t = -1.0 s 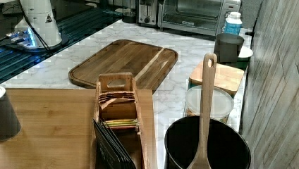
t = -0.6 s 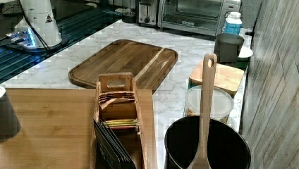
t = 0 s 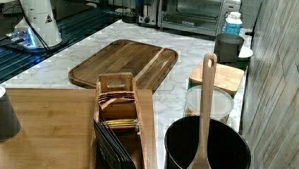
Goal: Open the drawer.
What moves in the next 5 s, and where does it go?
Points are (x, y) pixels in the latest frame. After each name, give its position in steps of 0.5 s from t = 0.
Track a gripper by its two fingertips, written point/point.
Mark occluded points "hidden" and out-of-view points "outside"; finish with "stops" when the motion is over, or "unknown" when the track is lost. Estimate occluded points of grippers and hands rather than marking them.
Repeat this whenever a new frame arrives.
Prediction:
wooden drawer: hidden hidden hidden hidden hidden hidden hidden (58, 116) (64, 105) (70, 93) (74, 85)
black robot gripper: outside outside (107, 56)/(116, 45) (91, 71)/(102, 57) (76, 85)/(88, 70) (72, 93)/(89, 81) (71, 94)/(89, 85) (71, 92)/(88, 85) (76, 80)/(91, 73) (81, 69)/(94, 62) (85, 61)/(97, 54)

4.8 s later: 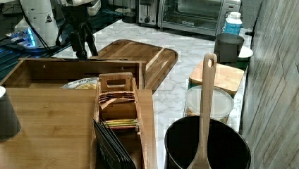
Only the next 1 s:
wooden drawer: (73, 86) (75, 84) (77, 81)
bag of chips: (83, 87) (84, 85) (86, 82)
black robot gripper: (84, 63)/(95, 56) (88, 60)/(100, 52) (91, 57)/(104, 49)

